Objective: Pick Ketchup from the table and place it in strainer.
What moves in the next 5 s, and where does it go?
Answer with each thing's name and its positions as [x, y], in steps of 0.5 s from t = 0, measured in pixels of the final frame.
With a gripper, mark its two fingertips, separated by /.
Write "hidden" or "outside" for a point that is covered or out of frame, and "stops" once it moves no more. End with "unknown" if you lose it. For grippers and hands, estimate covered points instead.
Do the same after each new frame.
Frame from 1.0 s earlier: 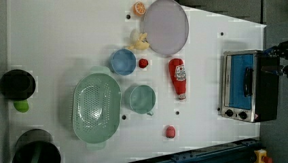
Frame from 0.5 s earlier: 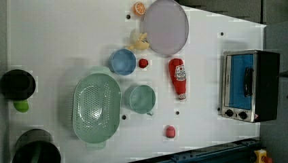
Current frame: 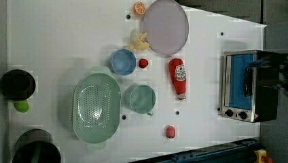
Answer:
red ketchup bottle: [178, 78] [178, 78] [178, 78] [179, 78] [179, 76] [178, 75] [181, 76] [195, 76] [214, 74] [176, 86] [128, 99]
black robot gripper: [249, 65]/[259, 83] [201, 75]/[217, 81] [190, 72]/[204, 72] [178, 75]/[193, 75] [169, 85]/[182, 84] [170, 82]/[180, 82] [173, 83]/[182, 82] [186, 83]/[195, 83] [201, 82]/[211, 84] [167, 92]/[177, 94] [124, 104]/[134, 105]

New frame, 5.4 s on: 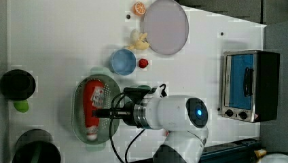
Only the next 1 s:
black robot gripper: [92, 113]/[103, 113] [120, 102]/[133, 103] [178, 80]/[193, 91]

